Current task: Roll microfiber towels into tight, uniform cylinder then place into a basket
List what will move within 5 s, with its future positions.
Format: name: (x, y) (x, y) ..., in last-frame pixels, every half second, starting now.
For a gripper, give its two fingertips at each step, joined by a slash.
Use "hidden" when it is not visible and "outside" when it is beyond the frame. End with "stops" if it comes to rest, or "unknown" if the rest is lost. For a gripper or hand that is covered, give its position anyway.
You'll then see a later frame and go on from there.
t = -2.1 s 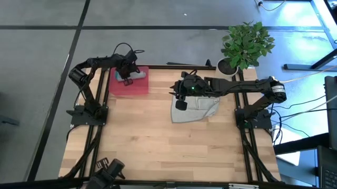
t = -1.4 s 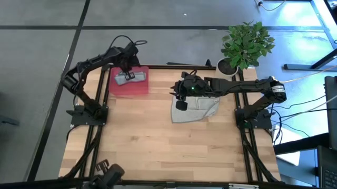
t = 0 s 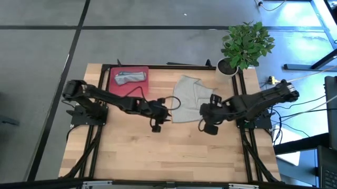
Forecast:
light gray microfiber towel: (193, 101) (193, 101) (193, 100) (191, 102) (184, 107) (178, 112) (173, 117) stops
robot's left gripper: (172, 116)/(171, 120) (175, 123)/(174, 127) (174, 120)/(174, 124) (172, 122)/(172, 124) (168, 128)/(168, 128) (156, 136)/(156, 136) (151, 144)/(151, 144) stops
robot's right gripper: (203, 118)/(204, 113) (204, 119)/(205, 114) (204, 119)/(205, 114) (204, 119)/(205, 114) (204, 120)/(205, 116) (198, 125)/(200, 122) (202, 122)/(202, 118) (198, 116)/(199, 112) (197, 112)/(199, 110) (198, 114)/(200, 111) (199, 114)/(200, 113)

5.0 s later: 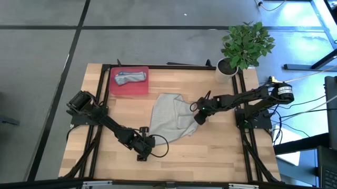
light gray microfiber towel: (172, 118) (171, 118) (172, 108) (173, 98) (173, 88) (176, 91) (177, 96) (173, 111) (173, 120) (173, 119) (173, 115)
robot's left gripper: (151, 146)/(151, 146) (151, 143)/(151, 143) (150, 123)/(150, 123) (148, 91)/(148, 91) (143, 73)/(143, 73) (149, 69)/(149, 69) (148, 93)/(148, 93) (142, 119)/(142, 119) (142, 140)/(142, 140) (142, 138)/(142, 138) (148, 119)/(148, 119)
robot's right gripper: (199, 114)/(200, 113) (195, 111)/(195, 110) (194, 98)/(194, 98) (206, 81)/(206, 81) (211, 72)/(211, 72) (213, 65)/(213, 65) (209, 87)/(209, 87) (211, 113)/(211, 113) (202, 140)/(202, 140) (204, 133)/(204, 133) (200, 110)/(201, 110)

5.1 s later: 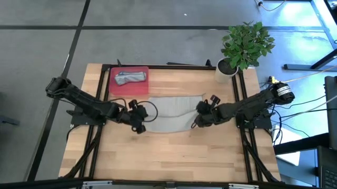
light gray microfiber towel: (173, 114) (174, 110) (175, 107) (174, 107) (174, 107) (174, 107) (174, 111) (173, 114) (173, 115) (174, 117) (175, 120)
robot's left gripper: (148, 116)/(148, 116) (147, 102)/(147, 102) (146, 96)/(146, 96) (145, 92)/(146, 93) (146, 99)/(148, 102) (148, 109)/(149, 112) (149, 122)/(150, 125) (152, 131)/(153, 134) (153, 118)/(154, 121) (152, 121)/(153, 124) (154, 133)/(155, 136)
robot's right gripper: (201, 107)/(201, 107) (203, 95)/(203, 94) (205, 90)/(205, 90) (204, 91)/(206, 90) (194, 107)/(197, 102) (196, 113)/(199, 109) (200, 110)/(203, 106) (197, 106)/(201, 102) (189, 118)/(192, 113) (196, 112)/(199, 108) (198, 105)/(202, 101)

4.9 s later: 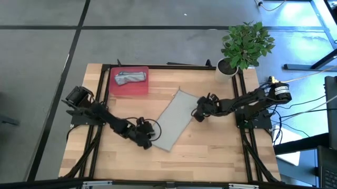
light gray microfiber towel: (175, 120) (173, 122) (173, 122) (172, 123) (171, 124) (171, 124) (171, 124) (170, 124) (170, 121) (169, 115) (170, 107)
robot's left gripper: (154, 132)/(155, 135) (157, 132)/(158, 135) (156, 128)/(157, 131) (159, 136)/(160, 139) (160, 135)/(160, 138) (160, 137)/(160, 140) (160, 137)/(160, 140) (159, 139)/(159, 142) stops
robot's right gripper: (198, 107)/(201, 103) (192, 106)/(195, 101) (183, 126)/(184, 121) (183, 118)/(185, 113) (186, 126)/(185, 120) (185, 150)/(182, 144) (183, 151)/(181, 145) (179, 147)/(179, 146) (171, 134)/(171, 134) (170, 116)/(170, 116) (173, 98)/(173, 98)

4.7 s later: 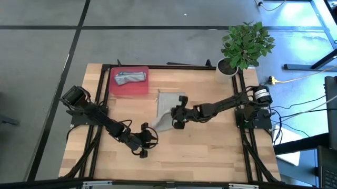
light gray microfiber towel: (169, 112) (170, 104) (174, 96) (175, 95) (176, 94) (177, 93) (177, 95) (174, 108) (172, 123) stops
robot's left gripper: (158, 140)/(158, 143) (158, 140)/(158, 143) (159, 138)/(159, 141) (159, 138)/(159, 142) (159, 138)/(159, 142) (160, 136)/(160, 139) (160, 133)/(160, 137) stops
robot's right gripper: (171, 110)/(171, 110) (176, 92)/(176, 92) (178, 83)/(178, 83) (181, 79)/(181, 79) (181, 79)/(182, 77) (176, 92)/(179, 87) (182, 102)/(184, 98) (183, 119)/(184, 115) (178, 135)/(179, 129) (176, 124)/(176, 119) (176, 127)/(176, 122)

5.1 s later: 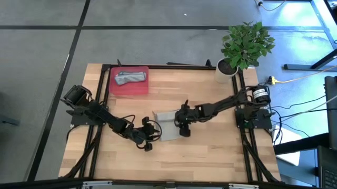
robot's left gripper: (160, 132)/(160, 135) (160, 133)/(160, 136) (160, 133)/(160, 136) (160, 133)/(160, 136) (160, 137)/(160, 140) (162, 136)/(162, 139) (164, 135)/(164, 140) (163, 138)/(163, 143) (163, 138)/(163, 142) (162, 140)/(162, 141) (161, 141)/(161, 141)
robot's right gripper: (176, 126)/(176, 121) (174, 114)/(175, 109) (170, 109)/(171, 104) (171, 121)/(170, 116) (179, 138)/(177, 132) (186, 134)/(184, 128) (188, 136)/(186, 131) (188, 136)/(186, 131) (187, 136)/(186, 131) (186, 139)/(185, 134) (184, 139)/(182, 134)

